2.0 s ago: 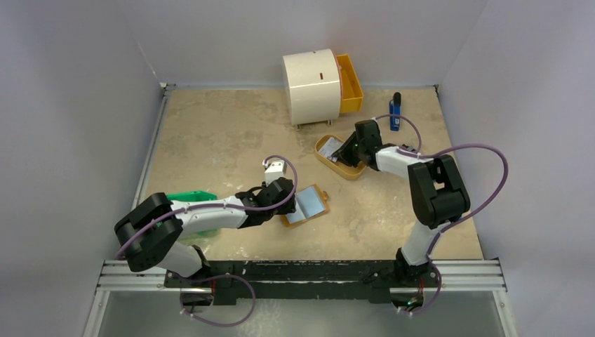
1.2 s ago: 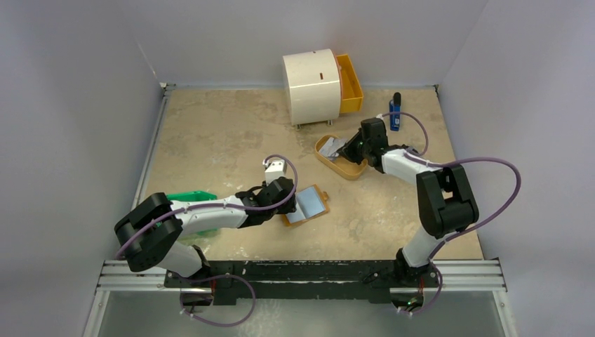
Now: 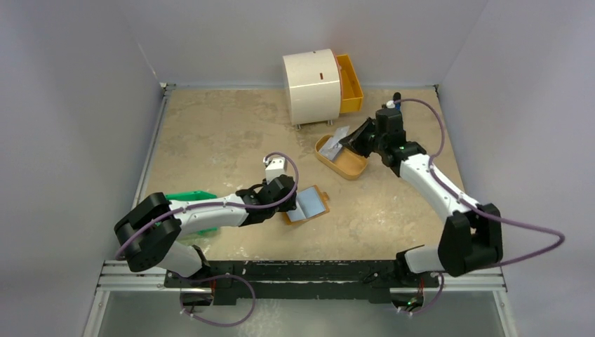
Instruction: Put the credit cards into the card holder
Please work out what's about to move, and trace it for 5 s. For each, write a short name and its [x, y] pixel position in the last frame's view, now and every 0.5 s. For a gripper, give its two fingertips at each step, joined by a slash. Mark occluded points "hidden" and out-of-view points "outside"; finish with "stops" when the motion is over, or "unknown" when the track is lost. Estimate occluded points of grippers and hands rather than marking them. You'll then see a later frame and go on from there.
silver credit card: [337, 142] [316, 202] [309, 203] [308, 204] [308, 204] [306, 204] [307, 206] [304, 207] [302, 207] stops
robot's left gripper: [283, 199]/[294, 198] [282, 199]/[293, 198] [280, 197]/[290, 197] [278, 196]/[289, 196] [273, 201]/[281, 201] [273, 203]/[278, 203] [273, 203]/[277, 203] [273, 203]/[277, 202] [270, 202]/[276, 201] [260, 210]/[266, 209] [267, 210]/[270, 209]
robot's right gripper: [340, 142]/[340, 142] [318, 209]/[318, 209] [312, 208]/[312, 208] [309, 213]/[309, 213] [309, 212]/[309, 212] [306, 211]/[306, 211] [304, 210]/[304, 210] [300, 210]/[300, 210] stops

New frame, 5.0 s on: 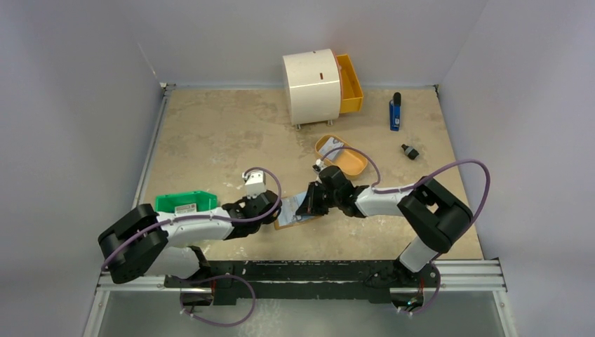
robot's left gripper: [266, 210]/[270, 209] [270, 209]/[271, 209] [271, 209]/[272, 209] [271, 209]/[272, 209] [272, 209]/[273, 209] [273, 210]/[274, 210] [266, 212]/[267, 212] [264, 207]/[270, 206] [274, 210]/[286, 208] stops
robot's right gripper: [297, 213]/[297, 213] [296, 214]/[296, 214] [294, 215]/[294, 215] [292, 216]/[295, 216] [290, 215]/[296, 217] [287, 219]/[293, 220] [292, 216]/[303, 216] [298, 209]/[307, 209] [315, 209]/[326, 209] stops

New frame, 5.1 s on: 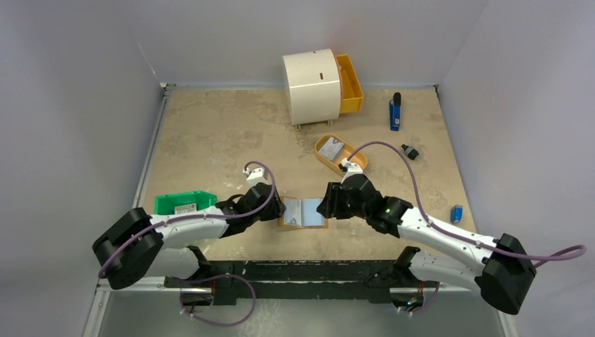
silver credit card: [331, 148] [331, 148] [331, 148] [330, 148] [330, 148] [330, 148] [331, 148] [333, 148] [335, 146] [333, 156] [329, 179]
robot's left gripper: [275, 208]/[284, 206] [253, 192]/[273, 188] [246, 200]/[264, 195] [245, 204]/[264, 199] [246, 206]/[264, 200] [247, 206]/[265, 201] [247, 207]/[265, 202] [248, 206]/[266, 201] [249, 206]/[266, 201] [241, 200]/[257, 195] [250, 194]/[268, 189]
robot's right gripper: [318, 209]/[329, 208] [334, 154]/[349, 161] [336, 142]/[348, 151] [333, 147]/[343, 156] [333, 150]/[341, 157] [334, 151]/[338, 154] [337, 152]/[338, 153] [339, 147]/[339, 147] [339, 146]/[339, 146] [338, 140]/[338, 140] [339, 177]/[339, 177]

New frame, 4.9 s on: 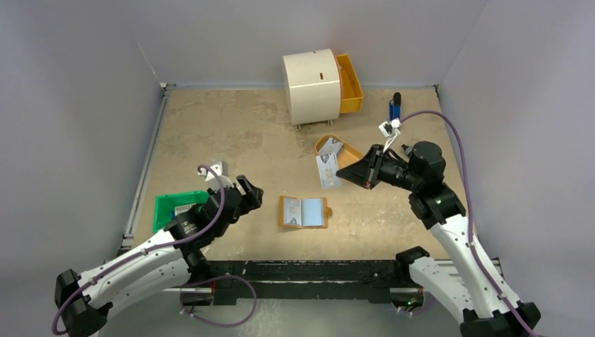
silver credit card: [328, 170] [332, 210] [331, 219] [330, 221] [329, 219] [328, 218] [326, 218] [322, 220] [316, 222] [312, 222] [306, 220]
robot's left gripper: [243, 196]/[261, 190] [277, 202]/[295, 200] [288, 206]/[306, 205] [294, 208]/[310, 207] [296, 209]/[309, 209] [298, 209]/[301, 209] [298, 209]/[299, 209] [298, 208]/[299, 208] [298, 209]/[299, 208] [285, 206]/[295, 206] [277, 204]/[294, 202]
robot's right gripper: [338, 171]/[338, 171] [338, 209]/[338, 209] [337, 216]/[337, 216] [335, 218]/[335, 218] [330, 217]/[330, 217] [330, 217]/[330, 217] [332, 217]/[332, 217] [327, 219]/[327, 219] [320, 219]/[320, 219] [318, 220]/[318, 220] [308, 217]/[308, 217]

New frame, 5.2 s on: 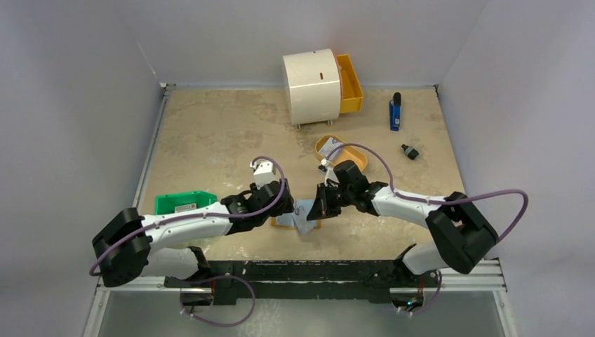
silver credit card: [303, 220] [300, 217] [300, 214] [298, 214] [295, 214] [294, 214] [293, 213] [292, 212] [290, 213] stops
robot's left gripper: [275, 201]/[292, 199] [279, 202]/[286, 201] [274, 209]/[278, 209] [273, 210]/[276, 210] [265, 211]/[269, 211] [265, 213]/[267, 212] [267, 212]/[269, 211] [268, 211]/[270, 211] [270, 212]/[271, 211] stops
robot's right gripper: [307, 218]/[307, 218] [306, 215]/[306, 215] [306, 212]/[306, 212] [304, 213]/[304, 213] [301, 212]/[301, 212] [302, 214]/[302, 214] [299, 212]/[299, 212] [299, 209]/[299, 209] [299, 210]/[299, 210] [293, 215]/[293, 215] [288, 215]/[294, 217]

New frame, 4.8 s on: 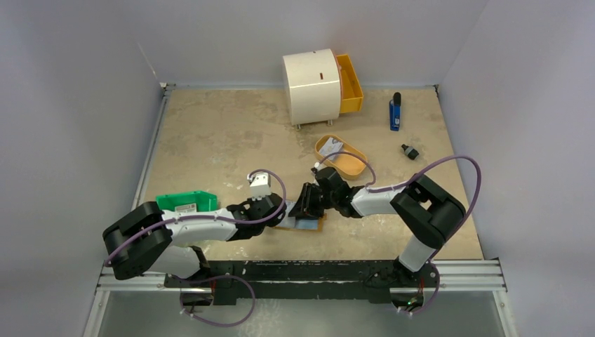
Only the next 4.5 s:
robot's left gripper: [273, 212]/[274, 212] [273, 213]/[274, 213] [266, 210]/[269, 209] [257, 200]/[273, 198] stops
robot's right gripper: [289, 215]/[294, 217] [286, 216]/[291, 218] [296, 212]/[306, 213] [338, 156]/[351, 164] [333, 144]/[343, 152] [332, 150]/[340, 157] [335, 154]/[338, 156] [337, 151]/[338, 151] [337, 149]/[337, 149] [340, 146]/[340, 146]

